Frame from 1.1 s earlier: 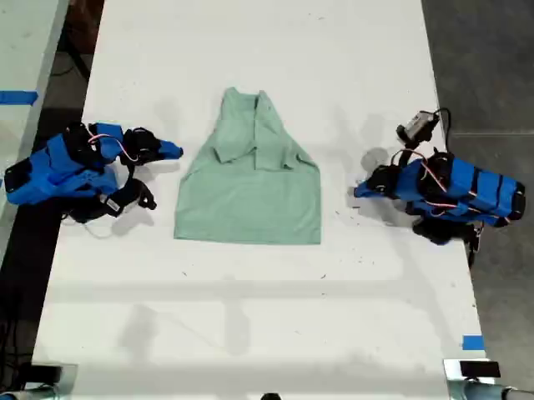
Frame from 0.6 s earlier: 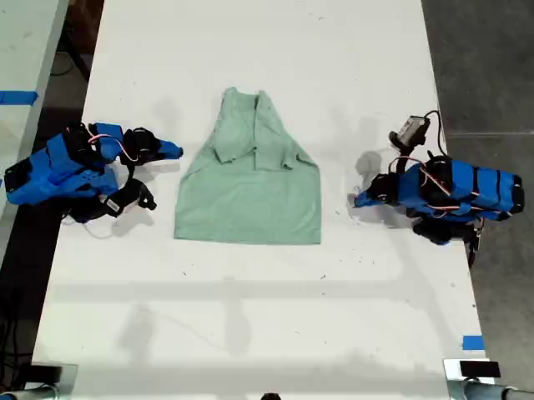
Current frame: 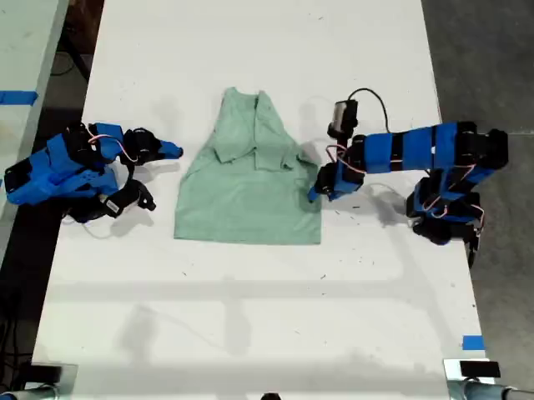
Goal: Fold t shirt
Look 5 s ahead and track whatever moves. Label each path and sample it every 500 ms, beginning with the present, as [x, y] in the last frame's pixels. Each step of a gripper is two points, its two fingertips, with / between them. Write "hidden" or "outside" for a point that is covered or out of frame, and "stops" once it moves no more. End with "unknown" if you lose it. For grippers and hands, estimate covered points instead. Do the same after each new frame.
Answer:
robot's right gripper: [324, 195]/[337, 197] [327, 198]/[330, 198] [286, 191]/[288, 191] [267, 201]/[270, 201] [273, 199]/[289, 199] [334, 187]/[335, 187] [351, 197]/[352, 198] stops

